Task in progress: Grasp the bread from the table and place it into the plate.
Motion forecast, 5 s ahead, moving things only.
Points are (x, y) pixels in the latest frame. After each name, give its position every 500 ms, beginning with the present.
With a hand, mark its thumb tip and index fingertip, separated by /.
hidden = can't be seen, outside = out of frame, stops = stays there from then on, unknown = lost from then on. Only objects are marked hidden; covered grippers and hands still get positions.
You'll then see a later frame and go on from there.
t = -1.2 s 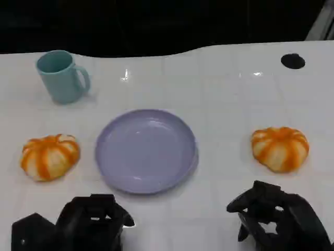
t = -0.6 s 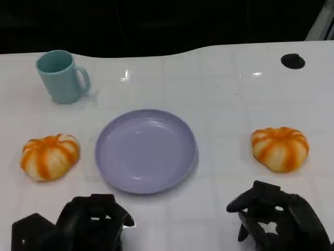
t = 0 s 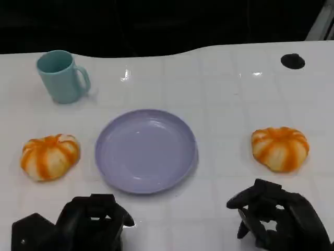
orange striped bread roll: (280, 149) (280, 149) (280, 149) (280, 149) (280, 149) (280, 148) (279, 147) (272, 147) (242, 139) (195, 136) (156, 134)
right black robot hand: (240, 209)/(228, 205) (242, 197)/(231, 179) (253, 191)/(245, 151) (263, 184)/(257, 128) (268, 178)/(259, 123) (270, 175)/(263, 129) (272, 168)/(266, 135) (265, 170)/(260, 142) (238, 163)/(231, 135) (194, 160)/(185, 133) (158, 158)/(146, 131)

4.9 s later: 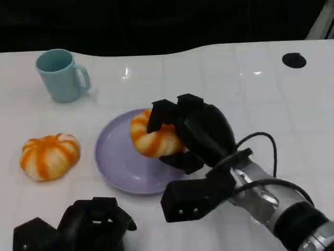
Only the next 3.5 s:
orange striped bread roll: (158, 133) (148, 134) (136, 145) (133, 155) stops
right black robot hand: (160, 158)/(148, 131) (151, 159)/(137, 129) (142, 162)/(125, 121) (144, 165)/(130, 119) (166, 169)/(154, 133) (202, 176)/(188, 168) (239, 195)/(226, 192) (246, 212)/(235, 209)

